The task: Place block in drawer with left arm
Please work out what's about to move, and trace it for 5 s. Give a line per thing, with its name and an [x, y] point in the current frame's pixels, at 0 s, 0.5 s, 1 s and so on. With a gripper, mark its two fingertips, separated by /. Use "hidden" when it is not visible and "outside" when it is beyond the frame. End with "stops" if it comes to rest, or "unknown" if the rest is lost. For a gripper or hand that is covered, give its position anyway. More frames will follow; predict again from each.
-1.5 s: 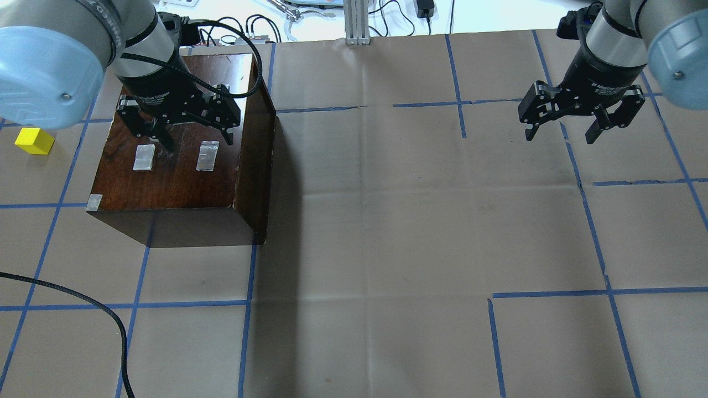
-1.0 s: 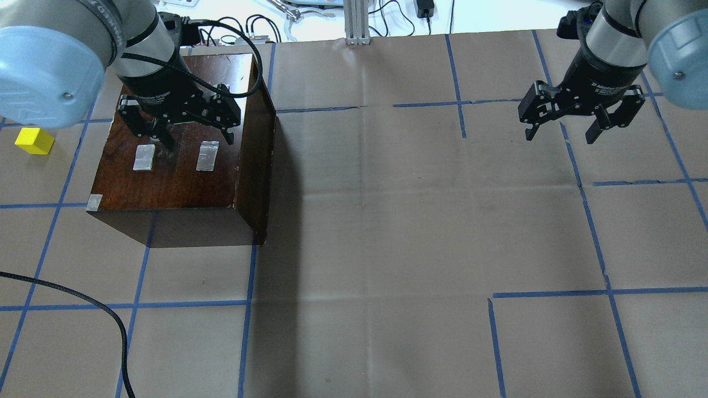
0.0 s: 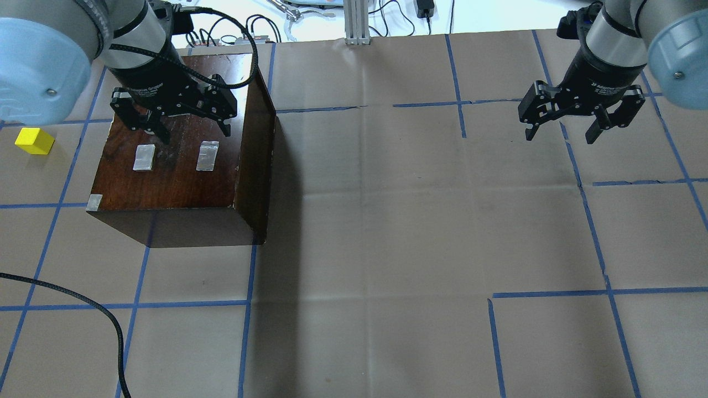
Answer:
robot's left gripper: [171, 139]/[228, 130] [172, 140]/[229, 132] [156, 144]/[212, 134] [112, 147]/[168, 133] [47, 137]/[99, 130] [33, 133]/[79, 127] [41, 134]/[79, 127] [55, 146]/[89, 136] [75, 147]/[105, 136] [86, 146]/[113, 133] [92, 152]/[118, 139]

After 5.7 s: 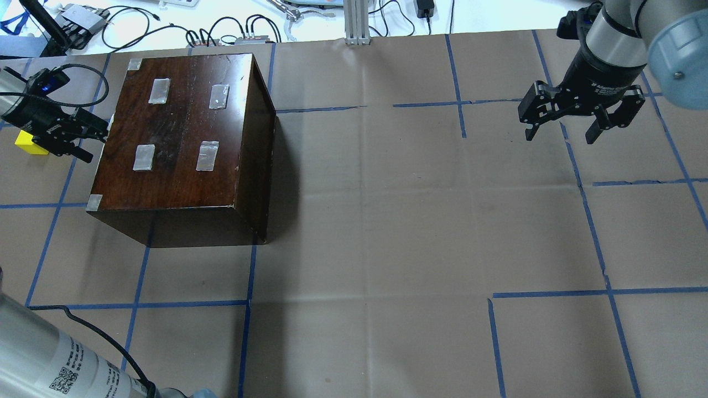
light wooden drawer: hidden [142, 148] [128, 149] [113, 150] [99, 150] [93, 150] [88, 150] stops
robot's left gripper: [93, 159]/[119, 147] [73, 165]/[102, 155] [52, 172]/[83, 161] [32, 176]/[63, 165] [20, 180]/[51, 169] [14, 181]/[44, 170] [5, 175]/[36, 164] outside/[14, 140] outside/[16, 127] [8, 122]/[38, 122] [22, 131]/[51, 131]

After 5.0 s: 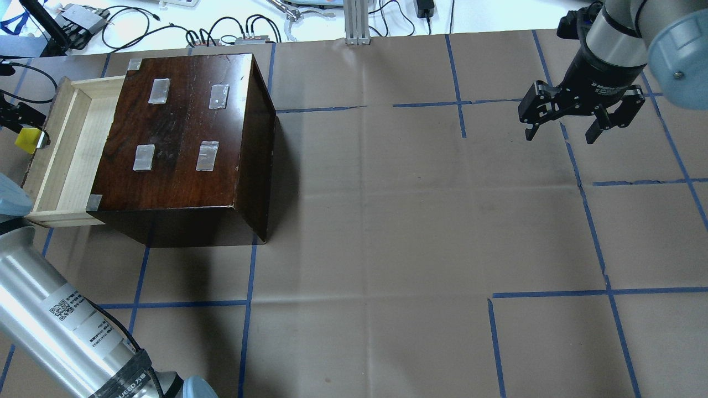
yellow block: [34, 140] [32, 140] [31, 140] [26, 138] hidden [2, 107] [41, 121] [65, 130] [83, 139] [89, 143] [90, 145]
robot's left gripper: [22, 130]/[50, 131] [23, 139]/[51, 140] [27, 140]/[51, 141] [25, 137]/[42, 138] outside outside [32, 121]/[54, 118] [69, 134]/[89, 131] [80, 141]/[100, 138] [87, 143]/[107, 141] [85, 144]/[108, 142]

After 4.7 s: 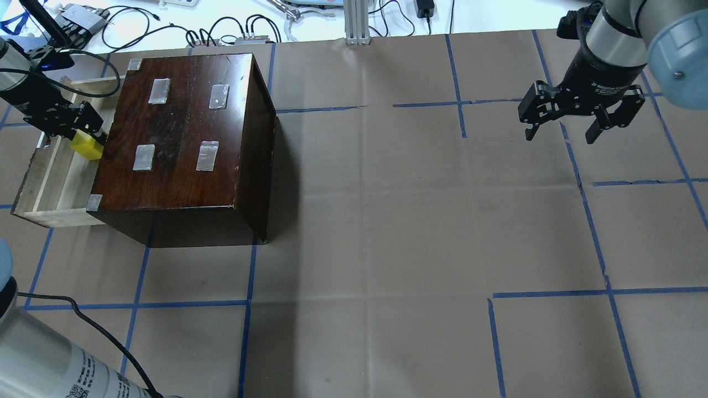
robot's left gripper: [87, 144]/[107, 142] [82, 145]/[110, 141] [68, 135]/[100, 131] [28, 111]/[73, 109] [80, 115]/[132, 110] [159, 132]/[214, 126] [175, 163]/[231, 157] [168, 159]/[225, 152] [167, 152]/[224, 145] stops

